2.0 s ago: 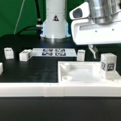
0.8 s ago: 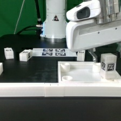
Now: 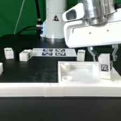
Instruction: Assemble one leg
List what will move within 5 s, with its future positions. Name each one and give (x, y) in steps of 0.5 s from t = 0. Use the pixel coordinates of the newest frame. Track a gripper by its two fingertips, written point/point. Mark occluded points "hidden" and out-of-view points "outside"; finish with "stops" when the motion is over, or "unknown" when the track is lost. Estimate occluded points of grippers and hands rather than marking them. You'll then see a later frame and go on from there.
white table leg with markers: (105, 67) (107, 67) (108, 67) (109, 67) (109, 67) (109, 67) (106, 67) (106, 67) (107, 67) stops
gripper: (100, 61)/(111, 60) (103, 60)/(111, 61) (105, 59)/(111, 62) (100, 58)/(118, 61) (99, 60)/outside (92, 63)/(115, 58) (98, 61)/(109, 59) (100, 61)/(111, 60) (103, 61)/(113, 62) (106, 60)/(112, 63) (107, 59)/(111, 63)

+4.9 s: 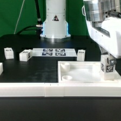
gripper: (107, 60)/(111, 63) (100, 58)/(118, 63) (97, 59)/outside (93, 63)/(117, 61) (100, 62)/(110, 62) (102, 62)/(113, 63) (106, 62)/(113, 65) (108, 61)/(112, 65) (101, 59)/(119, 67) (99, 61)/outside (97, 66)/(120, 63)

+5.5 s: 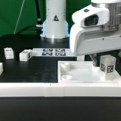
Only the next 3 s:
gripper: (99, 66)/(116, 63) (102, 65)/(112, 63) (100, 65)/(111, 65) (102, 64)/(111, 67) (104, 63)/(109, 67) (107, 63)/(107, 67) (107, 62)/(107, 69)

